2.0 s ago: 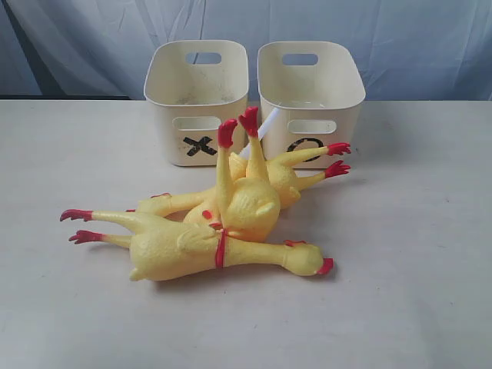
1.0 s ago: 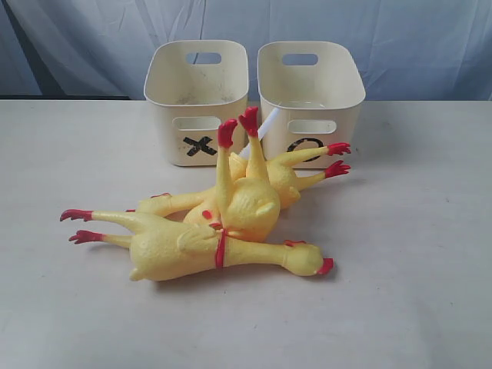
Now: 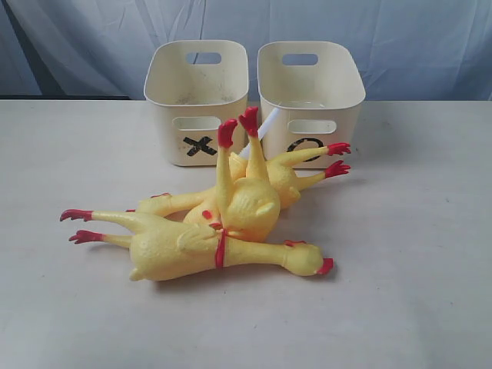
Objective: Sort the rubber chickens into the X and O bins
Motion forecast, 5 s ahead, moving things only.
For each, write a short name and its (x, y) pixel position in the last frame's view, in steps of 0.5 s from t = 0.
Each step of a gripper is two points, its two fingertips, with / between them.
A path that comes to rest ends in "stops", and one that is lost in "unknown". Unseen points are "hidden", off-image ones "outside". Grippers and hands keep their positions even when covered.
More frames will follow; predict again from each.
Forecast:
robot's right gripper: outside outside outside outside (380, 186)/(380, 186) (322, 154)/(322, 154) (251, 163)/(279, 137) (250, 152)/(282, 126) (237, 140)/(271, 119) (247, 139)/(257, 133) (247, 134)/(256, 128)

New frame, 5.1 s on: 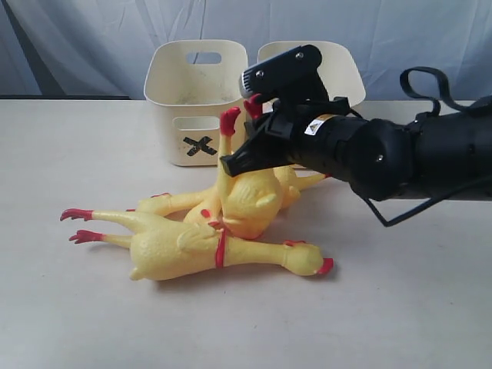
headless rubber chicken body: (249, 183) (253, 141) (257, 100) (260, 69) (259, 71) (255, 48) (218, 45) (202, 62) (200, 81) (188, 85) (185, 86)
robot's right gripper: (246, 128)/(256, 122) (249, 88)/(260, 83) outside outside outside outside outside outside (201, 34)/(215, 28) (186, 17)/(222, 3) (172, 28)/(205, 1)

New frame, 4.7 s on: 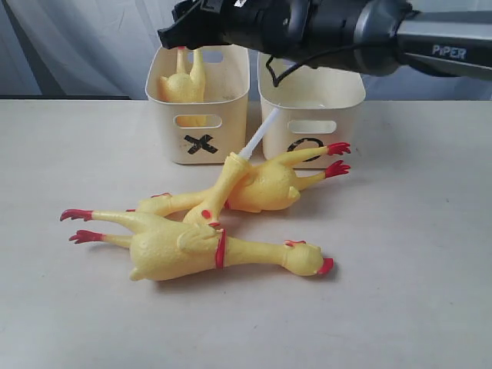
whole yellow rubber chicken: (196, 248) (196, 248) (196, 248) (196, 248) (196, 248) (196, 247) (198, 248) (170, 227) (156, 148) (221, 64) (292, 37)
robot's right gripper: (173, 17)/(209, 1) (191, 64)/(219, 32) (241, 165)/(257, 131) (284, 246)/(289, 207) (273, 267)/(270, 225) (272, 276)/(270, 244) (273, 272)/(272, 254) (249, 256)/(251, 237) (227, 198)/(236, 181) (263, 104)/(279, 92) (345, 65)/(362, 50)

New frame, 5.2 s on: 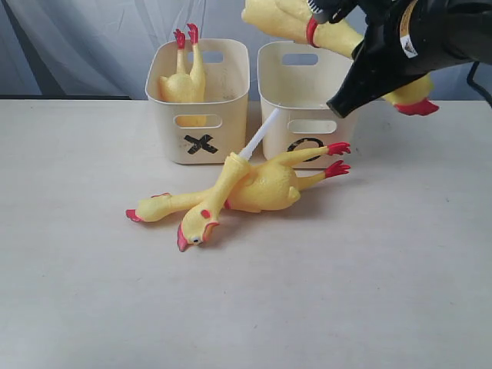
whole yellow rubber chicken: (319, 32) (332, 78) (341, 75) (338, 68) (347, 85) (344, 86) (343, 88) (345, 96) stops
robot's right gripper: (359, 65)/(375, 48) (371, 100)/(382, 83) (380, 93)/(389, 76) (382, 81)/(390, 64) (386, 94)/(393, 77) (383, 95)/(389, 79) (378, 98)/(387, 75) (376, 95)/(388, 64) (376, 96)/(391, 48) (361, 79)/(387, 30) (267, 109)/(293, 59)

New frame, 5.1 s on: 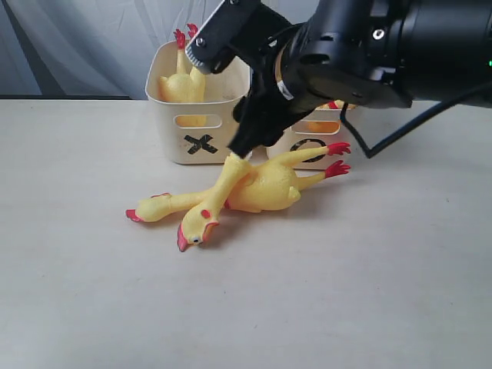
robot's left gripper: outside outside outside outside outside outside/(24, 136) (96, 129)/(127, 145) (189, 150)/(216, 174) (230, 164)/(254, 187) (234, 175)/(249, 188) (239, 177)/(248, 185)
robot's right gripper: (246, 120)/(279, 77) (207, 126)/(255, 107) (213, 143)/(259, 119) (250, 111)/(292, 84) (365, 7)/outside outside stops

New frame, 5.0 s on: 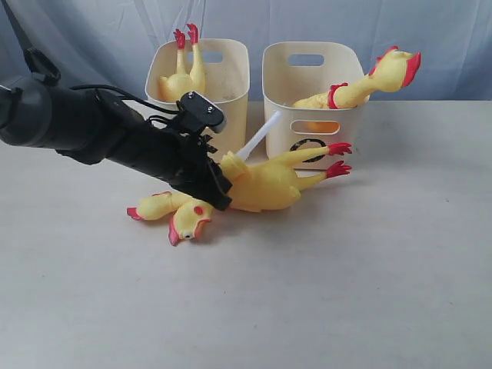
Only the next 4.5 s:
rubber chicken head with white tube: (214, 190) (206, 120) (199, 67) (193, 20) (199, 31) (200, 45) (208, 63) (216, 96) stops
robot's left gripper: (238, 177)/(248, 185) (231, 119)/(241, 127) (208, 13)/(221, 18) outside (217, 5)/(229, 9) (212, 27)/(228, 33) (210, 36)/(232, 44) (206, 42)/(239, 54) (210, 19)/(242, 33) (151, 113)/(151, 113)

